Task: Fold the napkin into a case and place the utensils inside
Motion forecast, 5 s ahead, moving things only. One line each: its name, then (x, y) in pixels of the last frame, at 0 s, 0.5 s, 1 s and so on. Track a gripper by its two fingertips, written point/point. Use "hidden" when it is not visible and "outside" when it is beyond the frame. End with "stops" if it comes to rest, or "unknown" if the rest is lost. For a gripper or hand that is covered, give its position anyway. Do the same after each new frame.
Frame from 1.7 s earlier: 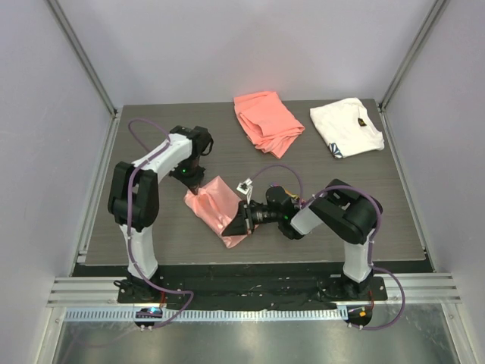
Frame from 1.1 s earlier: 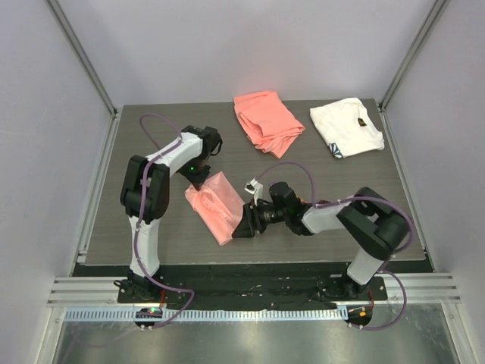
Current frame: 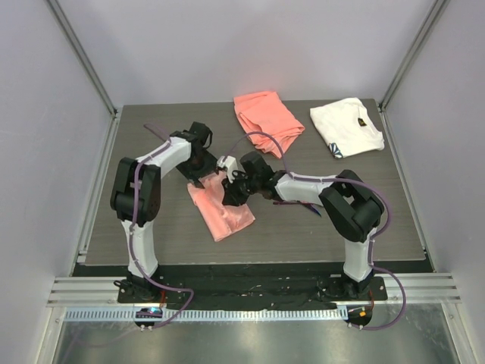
robot's left gripper: (204, 186)/(216, 174) (203, 173)/(213, 163) (204, 194)/(204, 194) (214, 194)/(214, 194) (215, 191)/(215, 191) (216, 192)/(220, 189) (222, 216)/(237, 215) (233, 211)/(252, 217) (236, 210)/(250, 214) (241, 212)/(242, 212) (234, 214)/(235, 214)
robot's right gripper: (223, 203)/(224, 201) (224, 202)/(224, 202) (232, 202)/(232, 202) (241, 198)/(246, 195) (246, 207)/(254, 204) (249, 212)/(254, 210) (246, 211)/(247, 211) (248, 210)/(248, 210) (248, 207)/(248, 207) (242, 198)/(254, 201) (240, 189)/(252, 190)

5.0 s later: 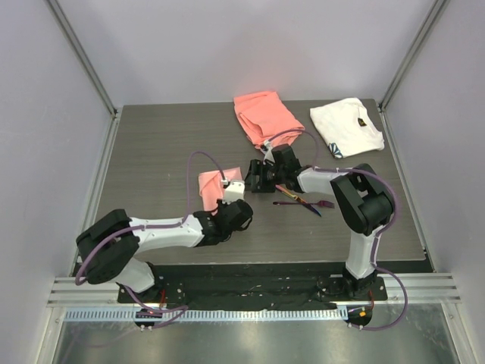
shiny pink napkin: (223, 197) (223, 197) (223, 198) (223, 198) (226, 201) (230, 203) (231, 203) (230, 203) (230, 204) (230, 206) (229, 208)
robot's left gripper: (234, 214)/(235, 214) (233, 208)/(234, 209) (232, 207)/(232, 207) (231, 210)/(232, 210) (233, 211)/(234, 211) (220, 182)/(221, 182) (217, 192)/(217, 192) (221, 185)/(221, 185) (223, 184)/(223, 184) (212, 180)/(212, 180) (218, 182)/(218, 182)
robot's right gripper: (240, 189)/(252, 190) (237, 188)/(252, 194) (231, 184)/(244, 193) (230, 180)/(237, 185) (233, 181)/(233, 181) (233, 178)/(233, 178) (234, 179)/(234, 179) (233, 179)/(233, 179) (226, 178)/(226, 178) (231, 182)/(231, 182) (225, 182)/(225, 182)

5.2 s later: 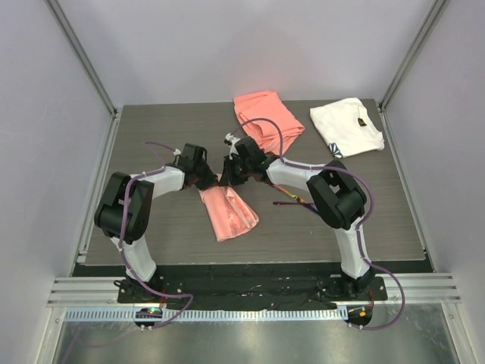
shiny pink napkin: (228, 209) (222, 210) (218, 210) (219, 209) (224, 208) (228, 207) (230, 207) (231, 205) (232, 204) (233, 202) (234, 201)
robot's left gripper: (219, 183)/(219, 183) (220, 182)/(220, 182) (214, 183)/(215, 183) (204, 205)/(204, 205) (216, 202)/(216, 202) (217, 202)/(217, 202) (212, 201)/(212, 201) (199, 167)/(207, 160) (215, 178)/(226, 171) (215, 183)/(229, 176) (218, 184)/(234, 178)
robot's right gripper: (221, 184)/(221, 184) (219, 190)/(220, 190) (222, 190)/(222, 190) (223, 189)/(223, 189) (219, 186)/(221, 186) (212, 191)/(218, 192) (213, 193)/(220, 197) (212, 192)/(222, 195) (212, 192)/(223, 193) (214, 192)/(226, 190) (214, 193)/(227, 189)

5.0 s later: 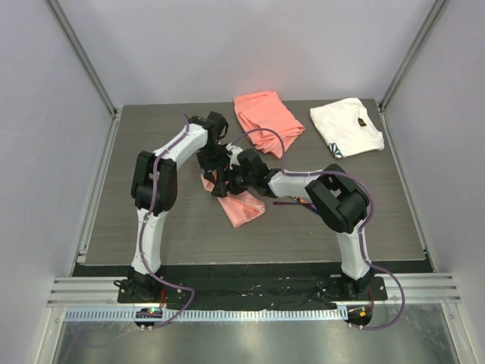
robot's left gripper: (218, 184)/(234, 177) (223, 187)/(227, 185) (225, 186)/(225, 186) (224, 184)/(224, 184) (225, 182)/(225, 182) (218, 183)/(232, 178) (219, 178)/(226, 176) (220, 174)/(220, 174) stops
robot's right gripper: (213, 193)/(226, 189) (215, 195)/(228, 190) (225, 193)/(239, 188) (255, 192)/(261, 192) (256, 201)/(258, 201) (252, 204)/(254, 203) (247, 206)/(250, 205) (240, 195)/(258, 190) (243, 176)/(260, 172) (242, 218)/(259, 208) (245, 213)/(252, 208)

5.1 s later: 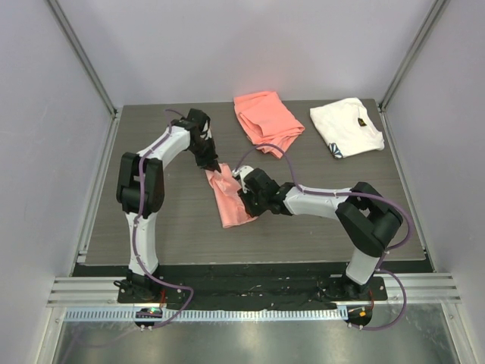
robot's left gripper: (220, 171)/(220, 171) (204, 167)/(215, 161) (220, 197)/(220, 197) (232, 208)/(232, 208) (237, 209)/(237, 209) (225, 207)/(225, 207) (228, 214)/(228, 214) (232, 219)/(232, 219) (234, 220)/(234, 220) (232, 224)/(232, 224) (205, 188)/(215, 179)
robot's right gripper: (247, 211)/(251, 208) (251, 208)/(251, 207) (251, 207)/(251, 207) (250, 206)/(250, 206) (239, 214)/(239, 214) (235, 216)/(235, 216) (235, 217)/(237, 216) (236, 221)/(242, 219) (234, 218)/(243, 216) (231, 220)/(240, 219) (230, 219)/(239, 218)

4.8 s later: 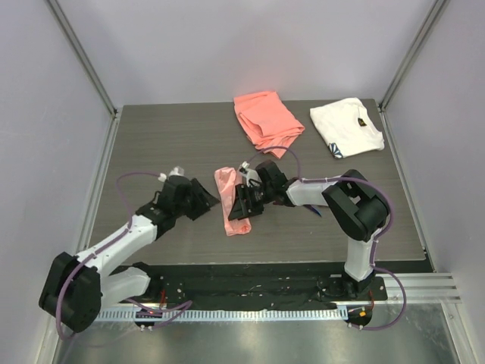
robot's left gripper: (209, 207)/(218, 200) (225, 177)/(226, 176) (233, 184)/(237, 181) (236, 171)/(241, 167) (234, 168)/(234, 168) (227, 174)/(227, 174) (214, 176)/(214, 176) (208, 185)/(208, 185) (210, 185)/(210, 185) (211, 184)/(211, 184) (206, 184)/(210, 182)
robot's right gripper: (229, 219)/(238, 218) (233, 217)/(241, 216) (234, 217)/(241, 216) (234, 218)/(241, 217) (234, 219)/(240, 217) (234, 219)/(240, 218) (234, 219)/(240, 218) (239, 223)/(244, 222) (248, 228)/(252, 227) (234, 214)/(238, 214) (230, 218)/(233, 218)

